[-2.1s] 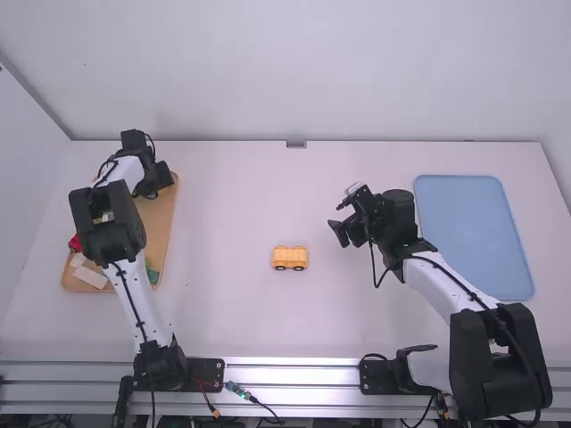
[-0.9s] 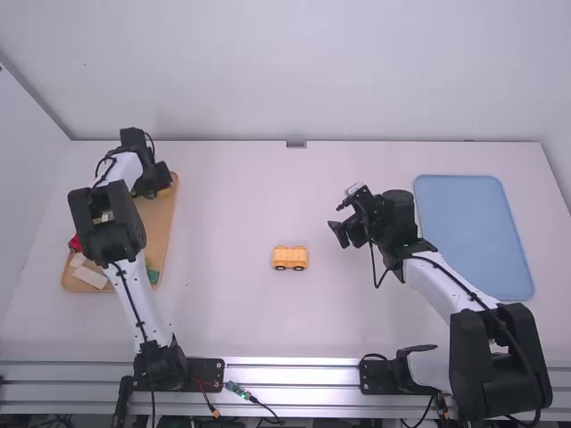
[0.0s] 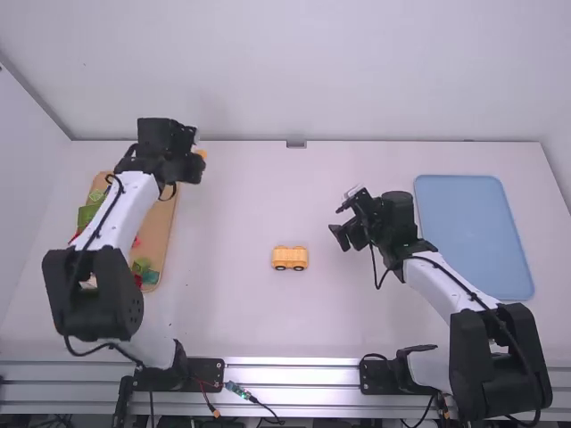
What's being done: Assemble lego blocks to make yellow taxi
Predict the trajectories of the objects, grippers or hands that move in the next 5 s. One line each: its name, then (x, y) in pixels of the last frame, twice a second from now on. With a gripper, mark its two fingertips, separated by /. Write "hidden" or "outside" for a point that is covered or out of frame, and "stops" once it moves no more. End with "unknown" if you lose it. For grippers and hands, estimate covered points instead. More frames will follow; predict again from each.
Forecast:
yellow lego brick: (197, 157) (252, 220) (272, 240) (274, 251) (277, 252) (279, 250) (286, 255) (292, 256) stops
robot's left gripper: (190, 162)/(199, 163) (245, 220)/(248, 228) (269, 238)/(269, 248) (268, 244)/(268, 254) (270, 251)/(270, 260) (273, 249)/(274, 257) (284, 253)/(284, 261) (283, 251)/(283, 259) (285, 252)/(284, 260) stops
robot's right gripper: (330, 226)/(358, 204) (311, 252)/(323, 220) (298, 274)/(307, 241) (285, 269)/(293, 237) (287, 272)/(291, 246) (286, 269)/(288, 250) (291, 269)/(292, 251) stops

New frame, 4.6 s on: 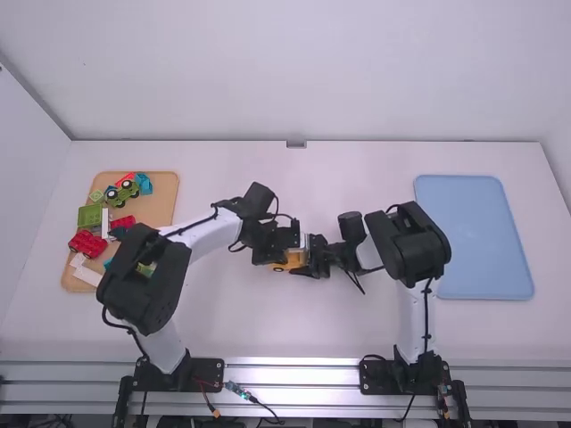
yellow wheeled lego car base: (289, 259) (289, 260) (290, 261) (290, 261) (292, 260) (291, 261) (289, 260) (290, 258) (305, 253) (375, 240) (445, 226)
yellow lego brick: (293, 256) (293, 257) (294, 258) (295, 258) (296, 257) (295, 256) (293, 254) (294, 252) (308, 248) (379, 238) (450, 227)
robot's left gripper: (286, 252)/(286, 261) (287, 253)/(287, 262) (287, 254)/(287, 263) (287, 254)/(287, 263) (291, 251)/(290, 259) (290, 225)/(292, 257) (256, 193)/(266, 230) (243, 201)/(262, 230) (232, 196)/(256, 220) stops
robot's right gripper: (290, 269)/(290, 250) (291, 272)/(291, 253) (291, 272)/(289, 253) (291, 272)/(290, 253) (293, 269)/(292, 251) (290, 271)/(289, 252) (290, 270)/(289, 247) (281, 267)/(281, 246) (290, 258)/(292, 241) (372, 204)/(388, 192) (449, 217)/(470, 217)

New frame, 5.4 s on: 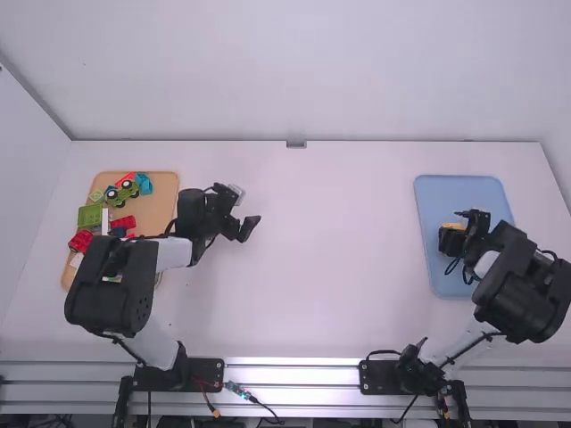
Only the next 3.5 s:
robot's left gripper: (234, 200)/(259, 217) (228, 203)/(255, 212) (217, 176)/(247, 182) (194, 171)/(221, 173) (186, 188)/(203, 189) (190, 225)/(194, 226) (194, 258)/(194, 258) (192, 257)/(192, 257)
robot's right gripper: (441, 229)/(470, 233) (439, 232)/(472, 243) (420, 206)/(455, 211) (409, 198)/(439, 202) (396, 210)/(413, 210) (400, 247)/(403, 247) (400, 261)/(400, 261) (405, 251)/(405, 251)

